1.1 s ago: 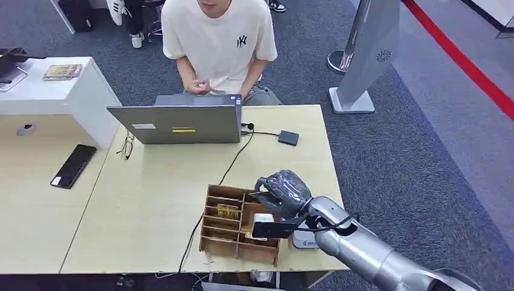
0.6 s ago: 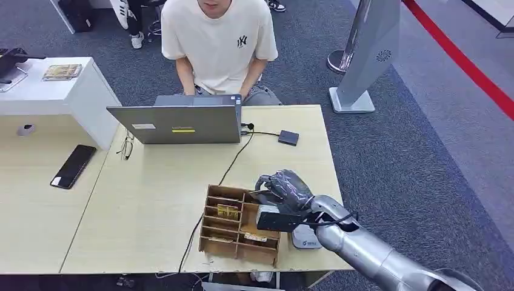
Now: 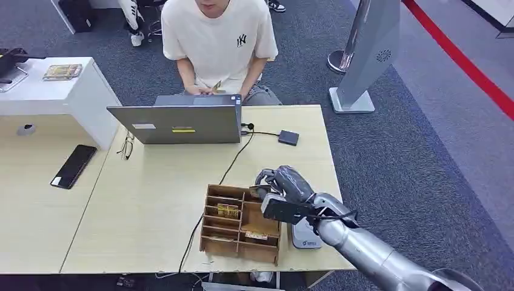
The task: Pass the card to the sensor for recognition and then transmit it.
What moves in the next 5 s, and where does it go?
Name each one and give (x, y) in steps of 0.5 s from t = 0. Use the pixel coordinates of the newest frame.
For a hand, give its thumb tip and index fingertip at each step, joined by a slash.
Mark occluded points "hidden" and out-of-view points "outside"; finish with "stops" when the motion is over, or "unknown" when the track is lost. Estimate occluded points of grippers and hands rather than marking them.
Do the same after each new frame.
small tan card: (259, 190) (262, 180) (262, 172) (258, 167) (254, 160) (245, 145) (236, 128) (231, 106) (260, 97) hidden hidden
gray robot hand: (260, 191)/(256, 185) (263, 181)/(260, 176) (265, 173)/(262, 168) (264, 167)/(261, 163) (259, 160)/(257, 156) (251, 145)/(249, 141) (241, 128)/(239, 123) (228, 108)/(224, 99) (235, 107)/(222, 86) (247, 116)/(236, 94) (261, 128)/(253, 108)
human hand on the left: (210, 88)/(211, 93) (202, 91)/(204, 96) (205, 91)/(209, 94) (197, 97)/(198, 102) (197, 97)/(198, 102) (196, 97)/(196, 103) (195, 97)/(195, 103) (196, 98)/(195, 103) (196, 98)/(196, 103) (203, 96)/(203, 101) (212, 93)/(213, 98)
human hand on the right: (234, 98)/(232, 104) (234, 98)/(232, 103) (234, 96)/(230, 102) (234, 97)/(231, 102) (235, 97)/(234, 102) (241, 97)/(244, 104) (242, 95)/(247, 103) (233, 85)/(231, 90) (260, 90)/(263, 97) (258, 95)/(261, 102) (247, 100)/(249, 106)

